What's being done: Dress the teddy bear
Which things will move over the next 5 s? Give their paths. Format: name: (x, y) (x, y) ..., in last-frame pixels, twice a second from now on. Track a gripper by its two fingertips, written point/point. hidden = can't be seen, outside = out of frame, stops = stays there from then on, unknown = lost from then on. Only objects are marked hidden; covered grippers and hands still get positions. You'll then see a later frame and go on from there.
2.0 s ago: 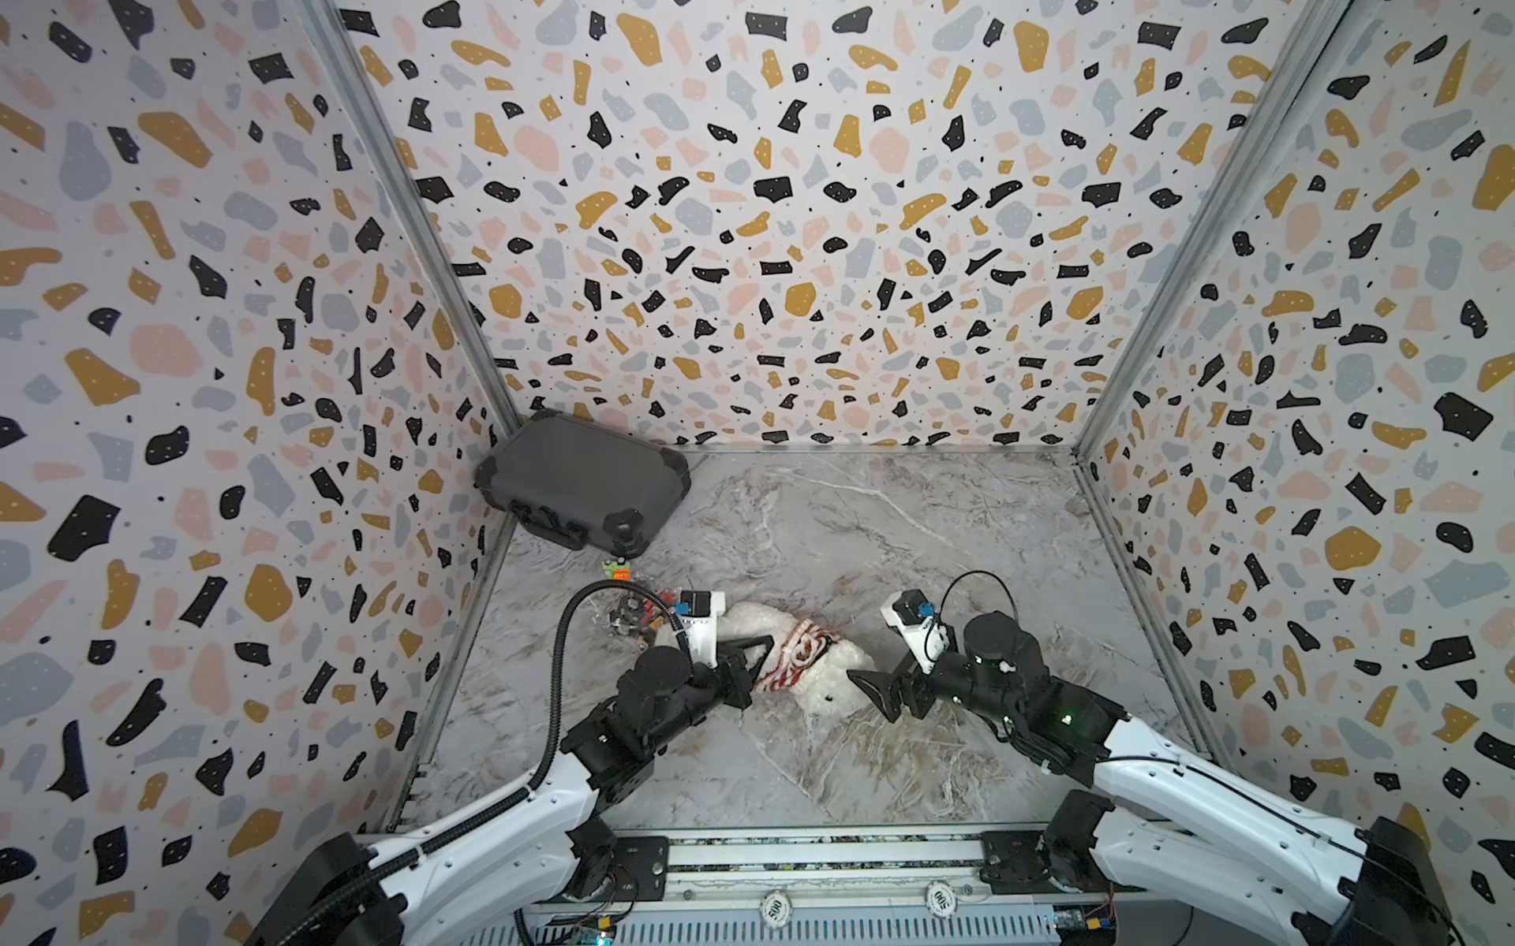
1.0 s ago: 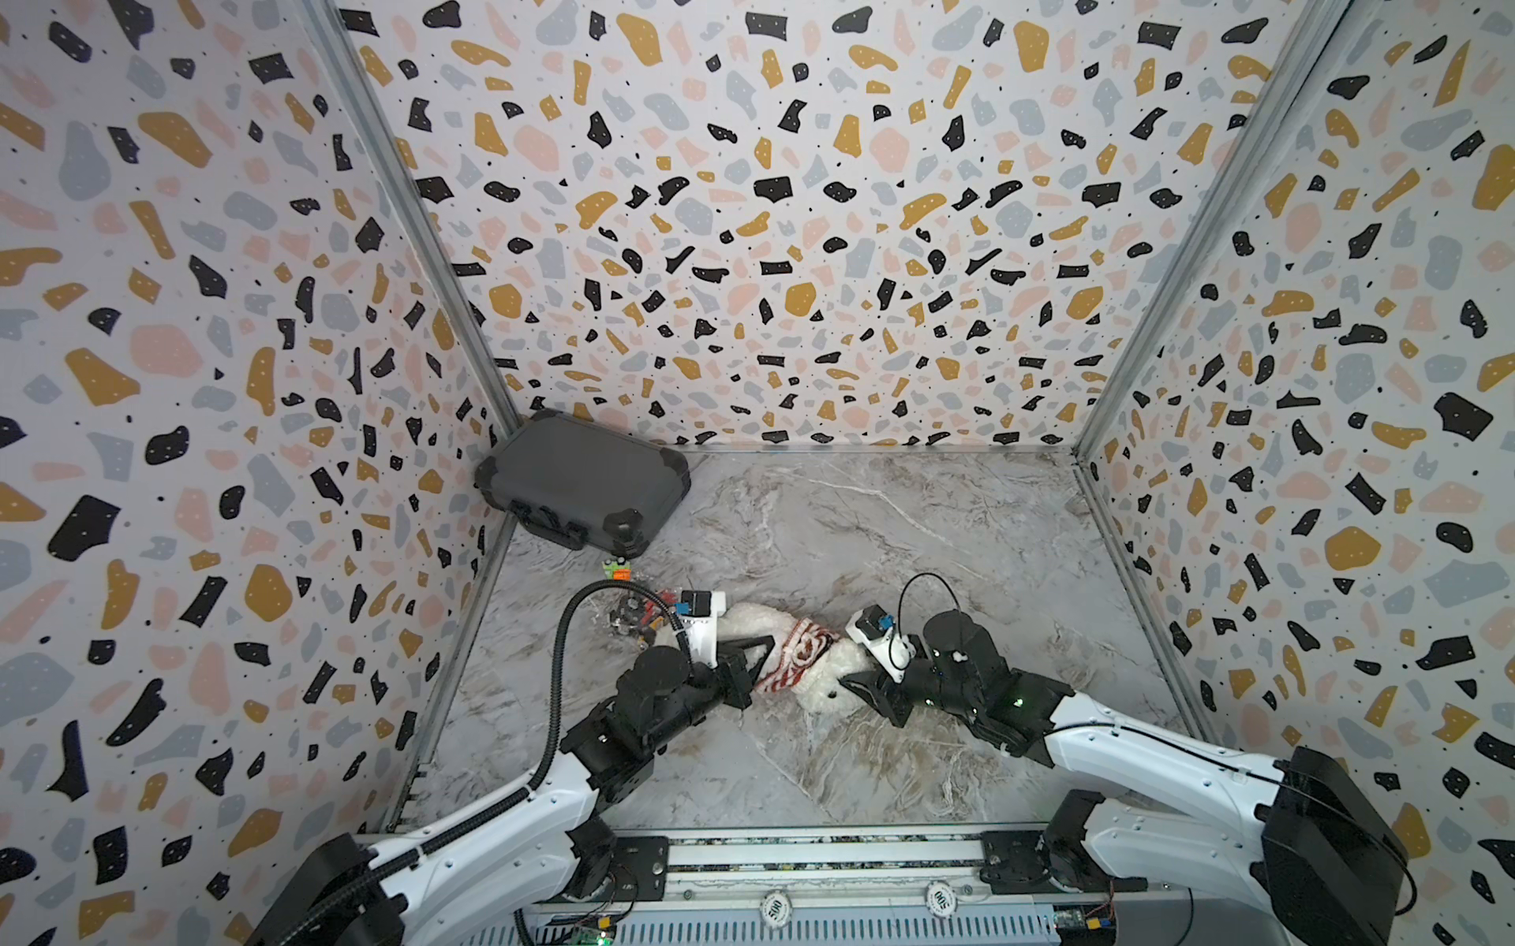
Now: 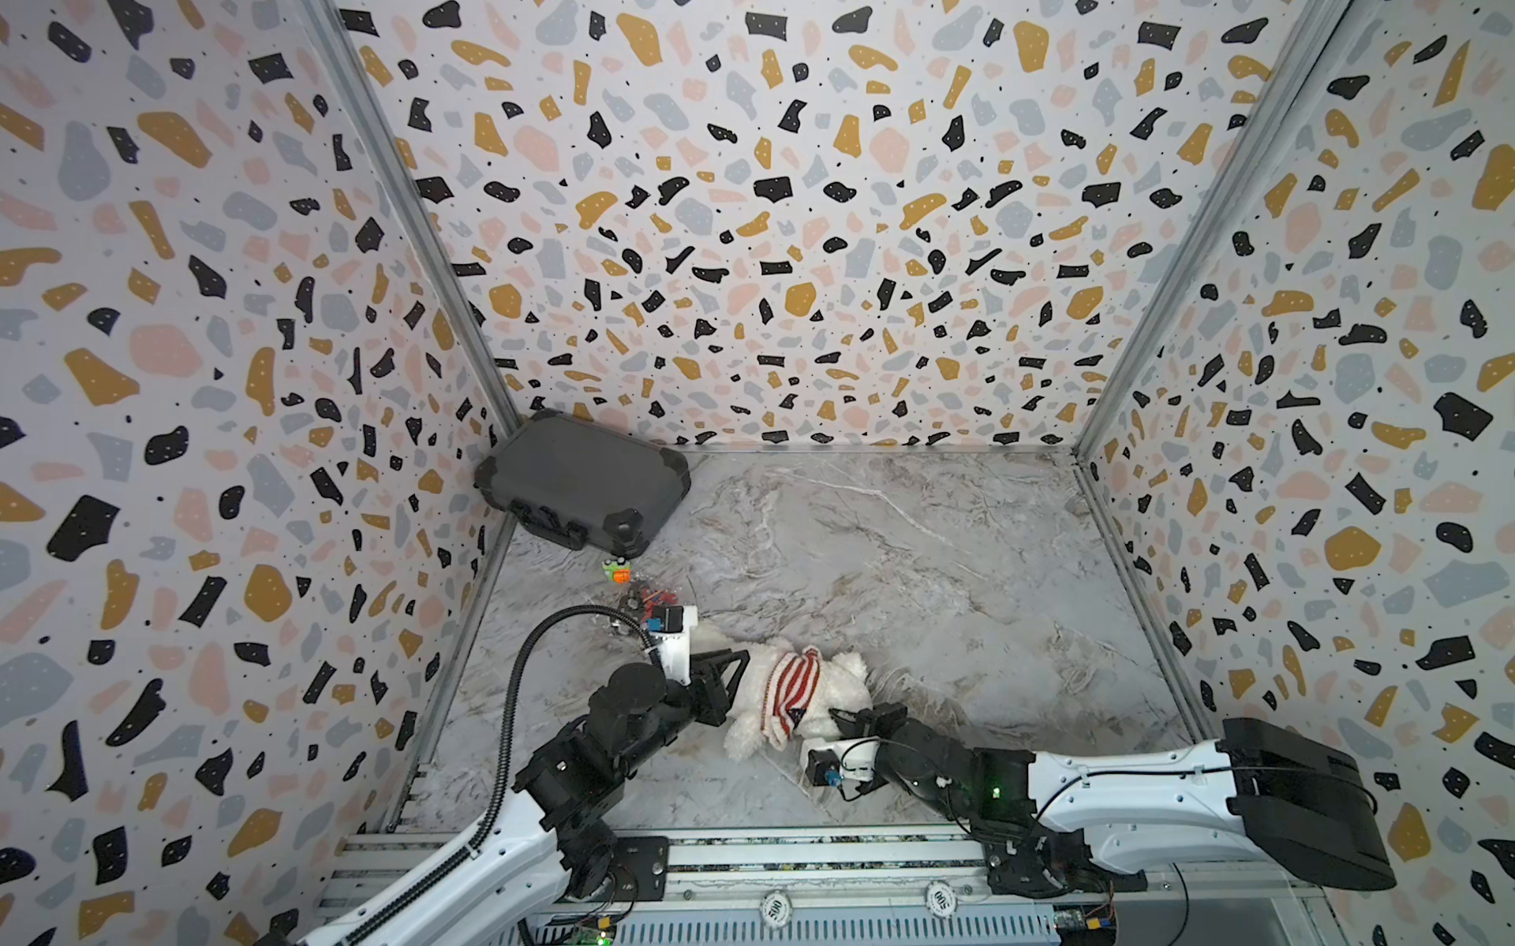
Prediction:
white teddy bear: (781, 688) (781, 688) (787, 688) (788, 686) (801, 678) (802, 662) (799, 650) stops
red and white striped sweater: (791, 688) (791, 688) (791, 688) (789, 683) (788, 670) (788, 656) (789, 645) stops
robot's left gripper: (734, 655)/(749, 658) (762, 680)/(774, 683) (769, 689)/(778, 692) (763, 682)/(764, 682) (744, 657)/(744, 657) (765, 640)/(772, 641) (762, 634)/(781, 637) (766, 643)/(776, 645) (775, 636)/(785, 638) stops
robot's right gripper: (828, 714)/(828, 711) (824, 714)/(825, 711) (822, 717)/(823, 714) (830, 708)/(830, 705) (862, 678)/(863, 675) (852, 655)/(854, 652) (845, 642)/(847, 639) (847, 643)/(849, 640) (847, 644)/(848, 641) (857, 654)/(859, 651) (858, 652)/(860, 648)

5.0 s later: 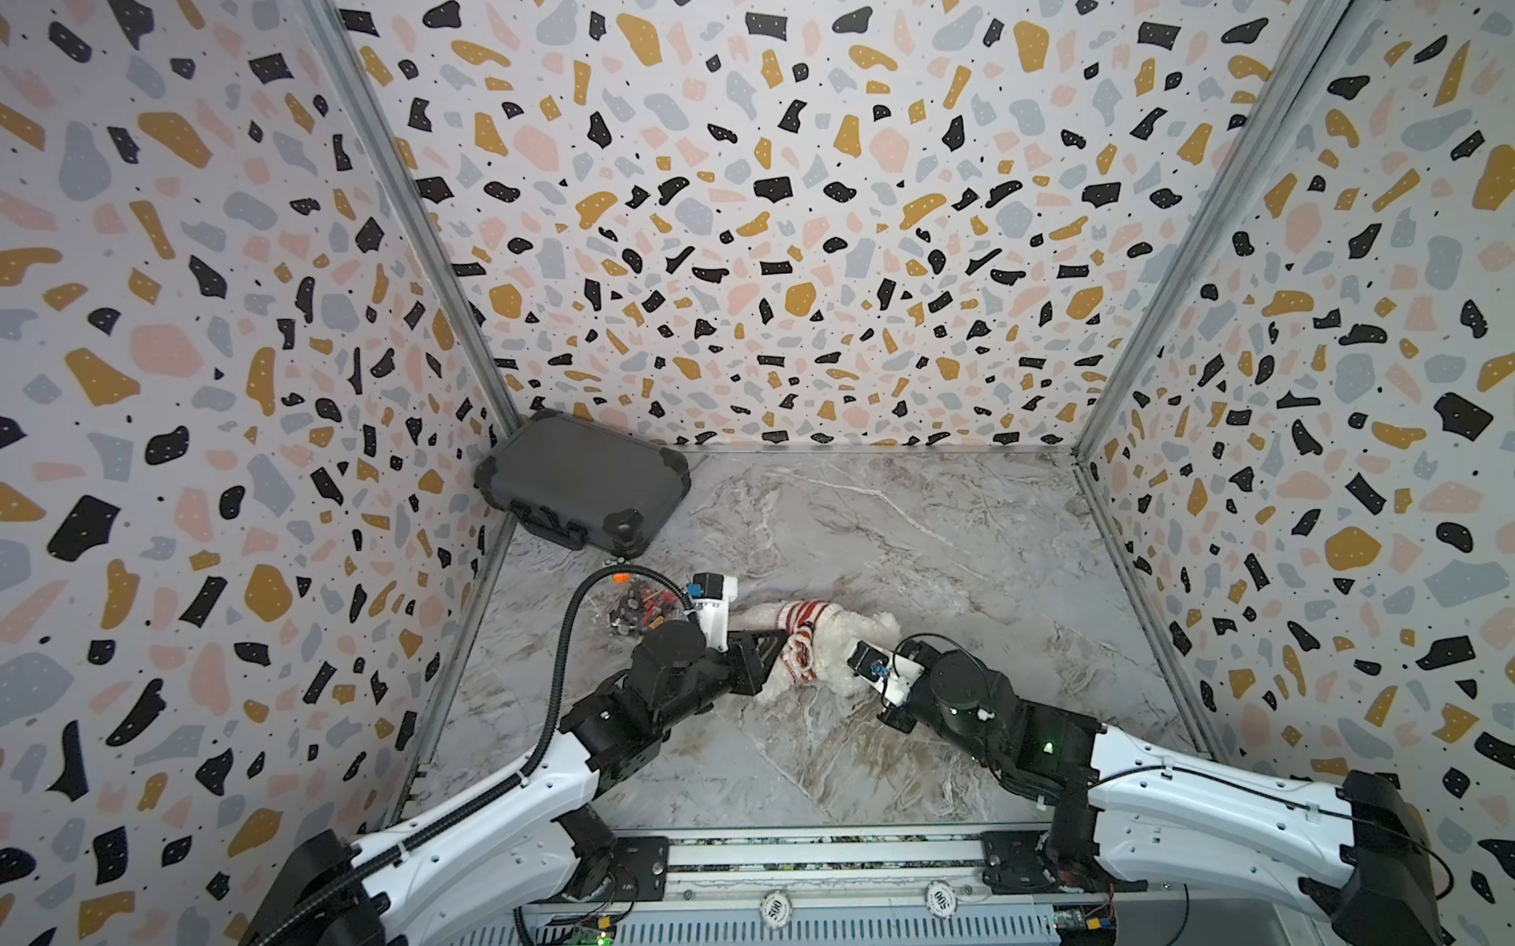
white teddy bear: (805, 646) (805, 643) (805, 641) (806, 637) (807, 639) (812, 643) (829, 641) (831, 636) (831, 631) stops
robot's left gripper: (777, 637)/(787, 637) (786, 643)/(791, 644) (789, 644)/(790, 644) (781, 639)/(781, 639) (766, 667)/(767, 667) (761, 686)/(761, 686) (757, 678)/(758, 679) (790, 683)/(791, 683) (773, 664)/(773, 664) (779, 663)/(780, 663) (752, 653)/(779, 660)
robot's right gripper: (858, 652)/(860, 648) (858, 654)/(860, 650) (861, 651)/(863, 648) (879, 634)/(881, 631) (884, 625)/(886, 623) (879, 629)/(881, 626) (897, 619)/(900, 617) (896, 616)/(898, 614) (896, 613)/(898, 612) stops

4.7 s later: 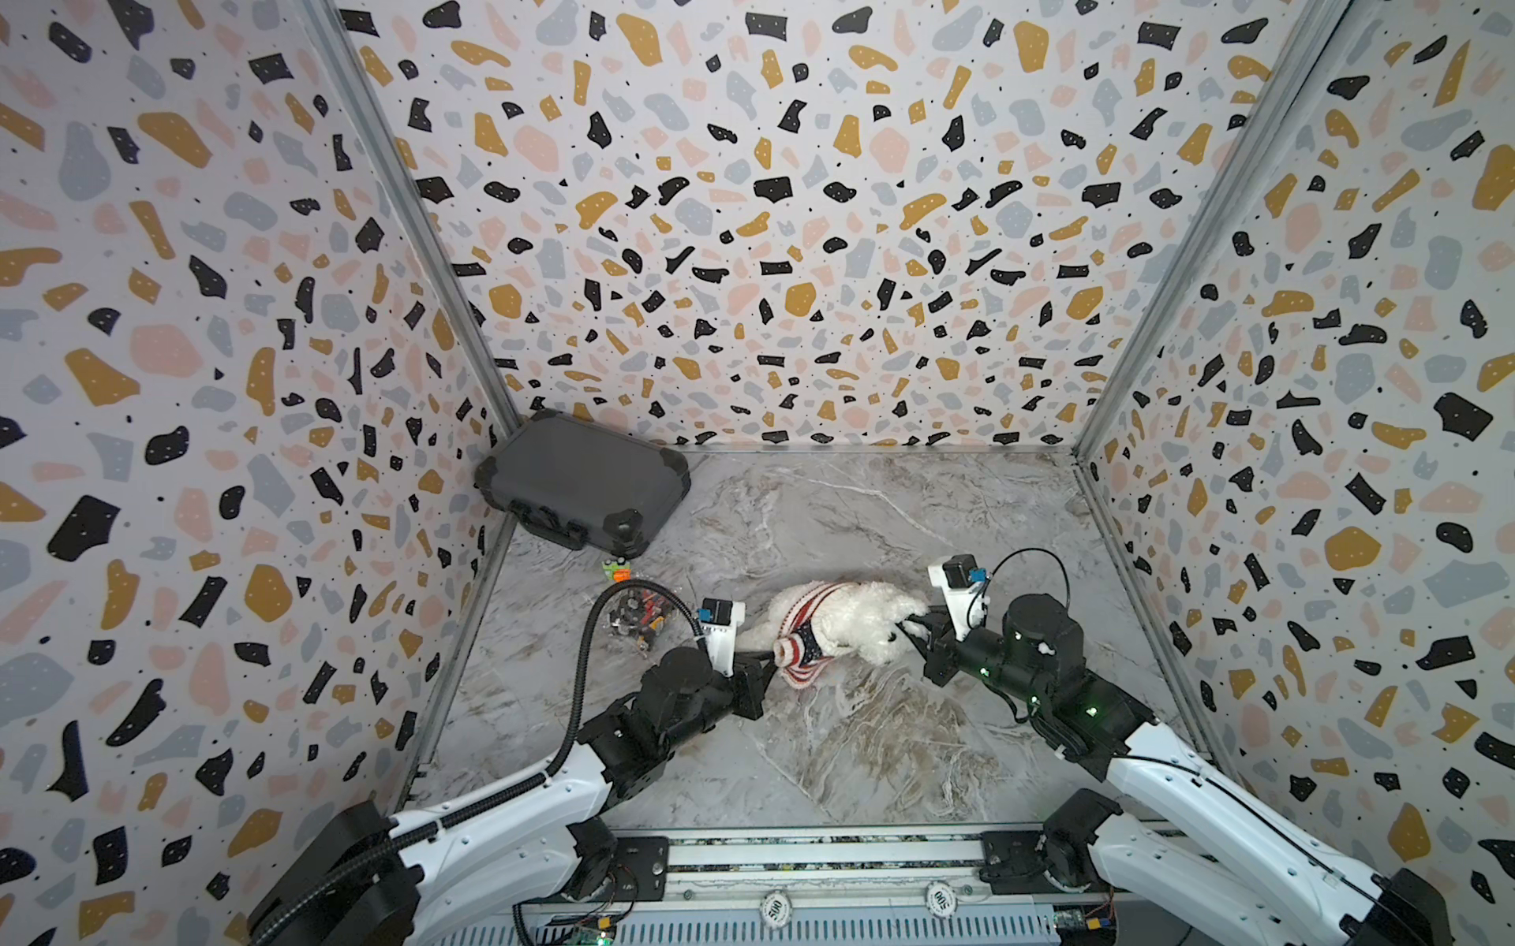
red and white striped sweater: (805, 636) (795, 623) (785, 611) (782, 605) (783, 606) (781, 622) (785, 633) (792, 650) (793, 643) (793, 624) (803, 614)
robot's left gripper: (779, 657)/(779, 657) (742, 650)/(774, 660) (812, 674)/(840, 694) (833, 646)/(864, 663) (846, 646)/(859, 652) (854, 650)/(856, 651) (834, 633)/(836, 634) (838, 668)/(839, 669) (839, 671)/(840, 672) (825, 652)/(840, 663) (803, 638)/(823, 646)
robot's right gripper: (894, 613)/(896, 612) (889, 607)/(891, 606) (875, 619)/(877, 617) (871, 617)/(873, 615) (871, 615)/(872, 613) (865, 625)/(882, 603) (872, 644)/(895, 599) (868, 657)/(885, 610) (869, 667)/(883, 627) (874, 642)/(875, 639) (876, 600)/(878, 599)

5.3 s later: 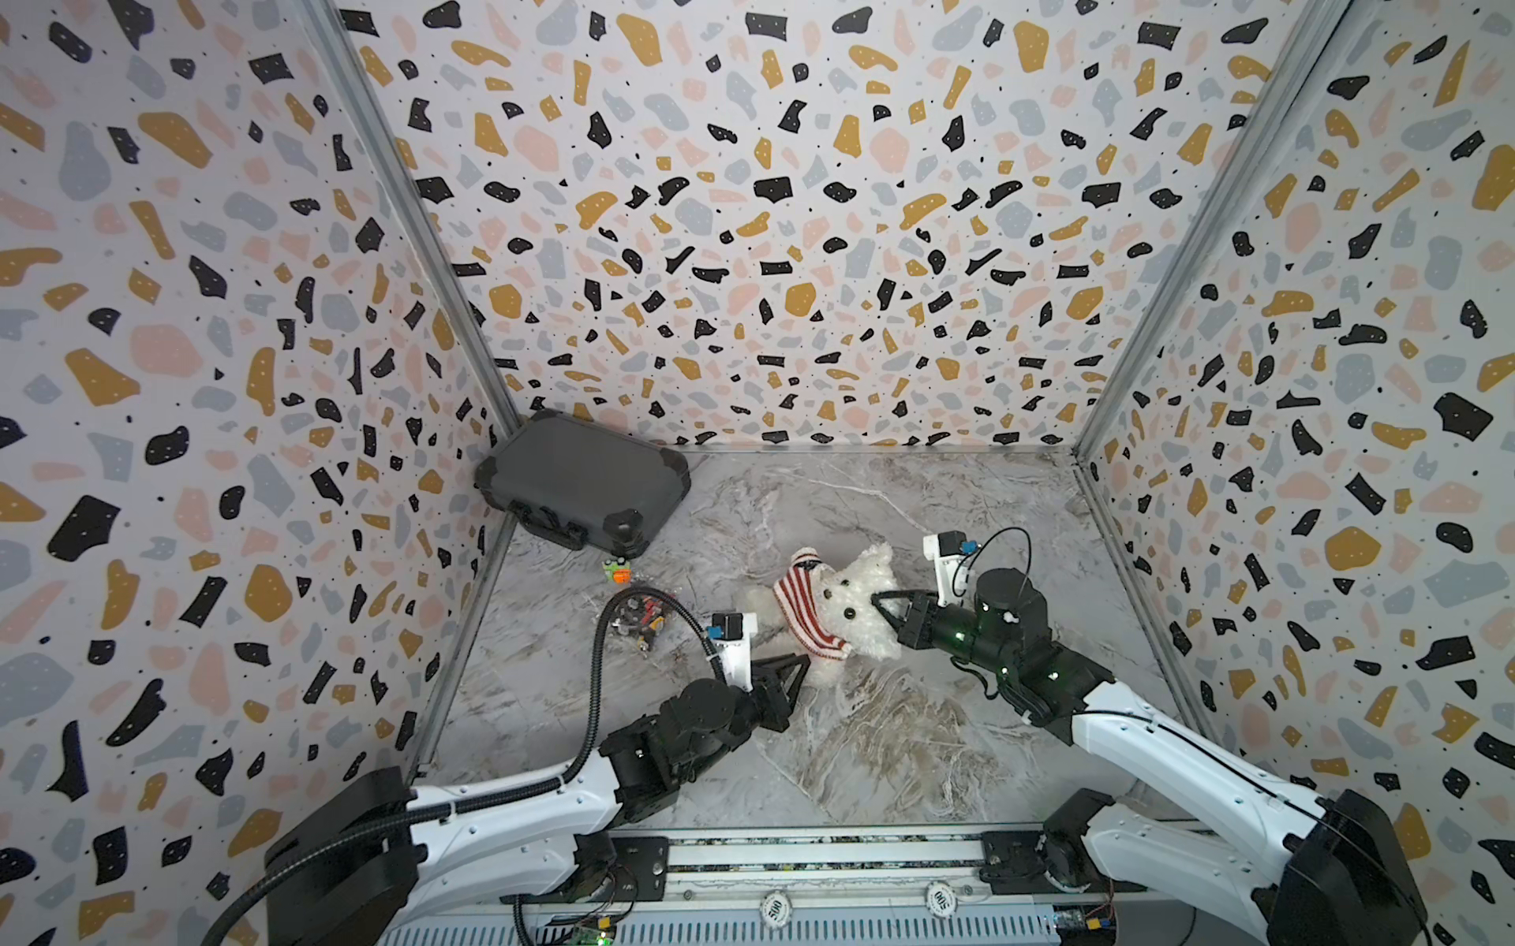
robot's left gripper: (797, 657)/(808, 659) (799, 659)/(814, 658) (820, 649)/(828, 648) (824, 660)/(835, 659) (814, 660)/(827, 658) (826, 652)/(839, 650) (828, 654)/(840, 652) (834, 653)/(836, 653) (837, 676)/(846, 676) (815, 660)/(831, 658) (823, 655)/(837, 652)

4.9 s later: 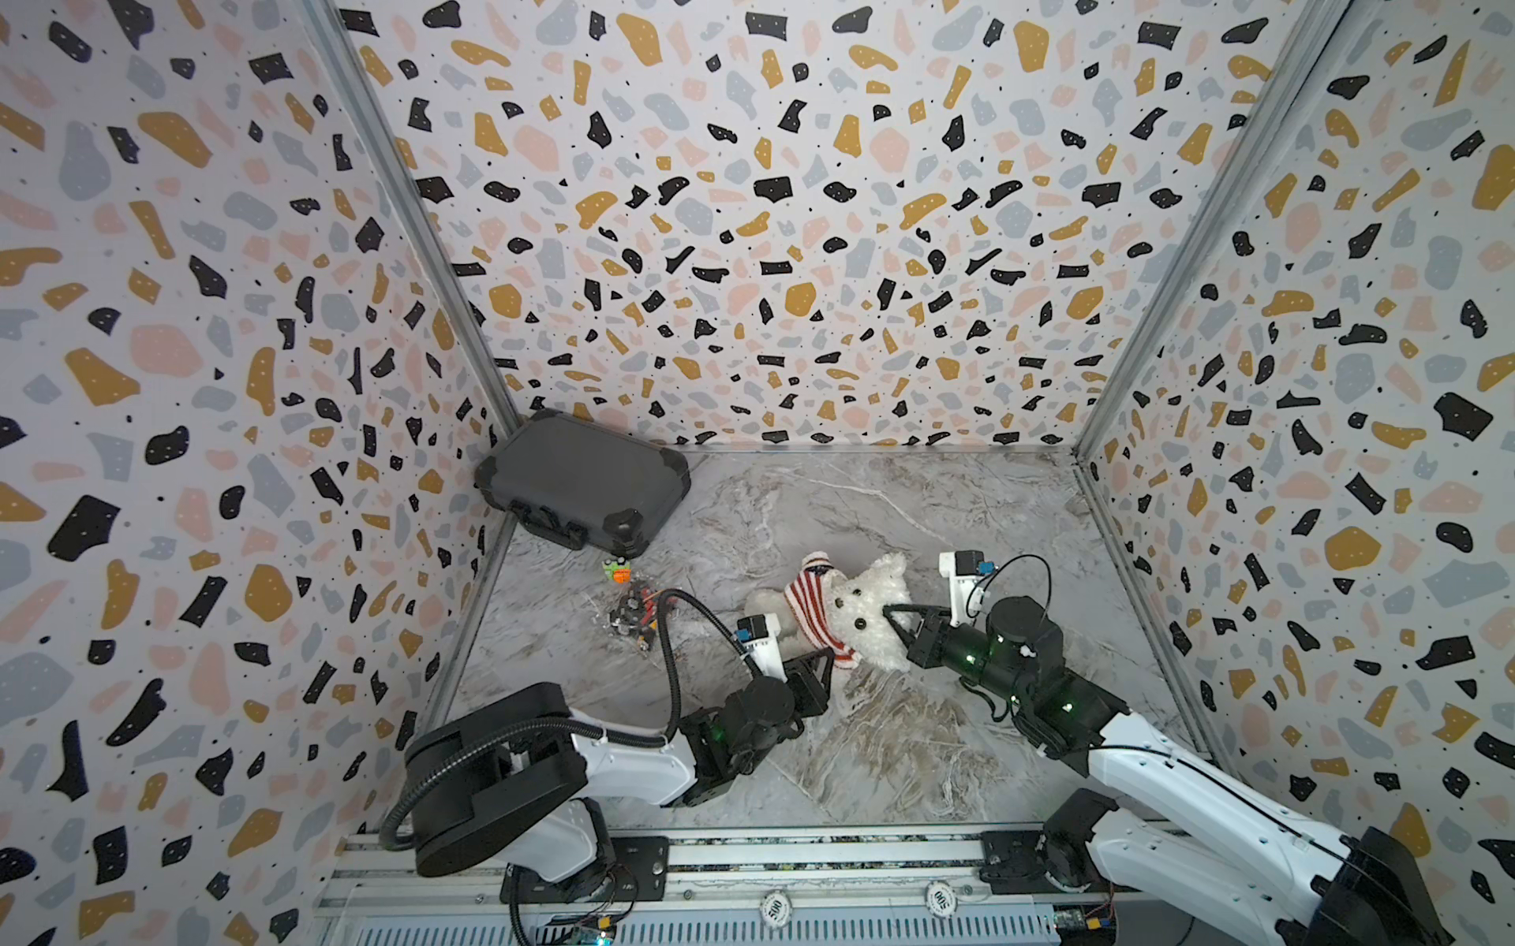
red and white striped sweater: (817, 613) (818, 616) (821, 622) (825, 643) (822, 655) (823, 650) (828, 637) (832, 631) (833, 631) (830, 639) (825, 649)
robot's left gripper: (819, 656)/(832, 653) (832, 654)/(834, 654) (839, 674)/(840, 674) (833, 709)/(834, 709) (815, 719)/(815, 719) (808, 718)/(814, 718) (809, 701)/(829, 701) (814, 664)/(830, 661) (832, 664)/(838, 663) (831, 669)/(831, 669) (815, 698)/(816, 698)

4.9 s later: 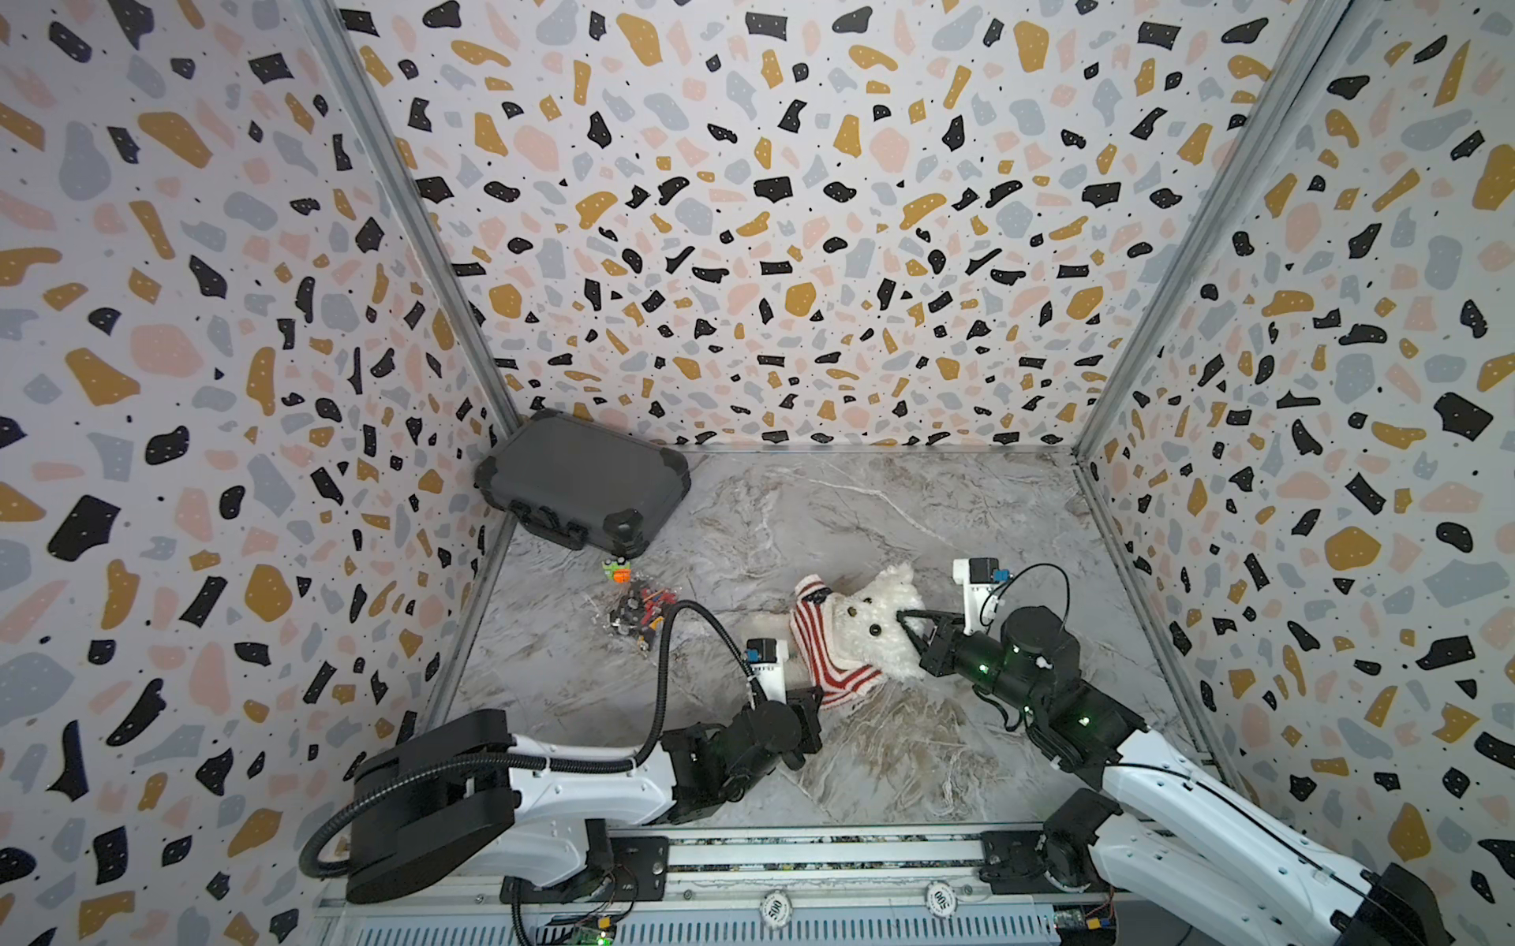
robot's left gripper: (820, 693)/(821, 693) (809, 705)/(810, 705) (800, 704)/(800, 704) (815, 703)/(836, 703) (816, 690)/(830, 687) (813, 682)/(822, 679) (817, 680)/(818, 680) (811, 690)/(811, 690) (786, 703)/(786, 703) (806, 696)/(818, 695) (838, 704)/(857, 698)

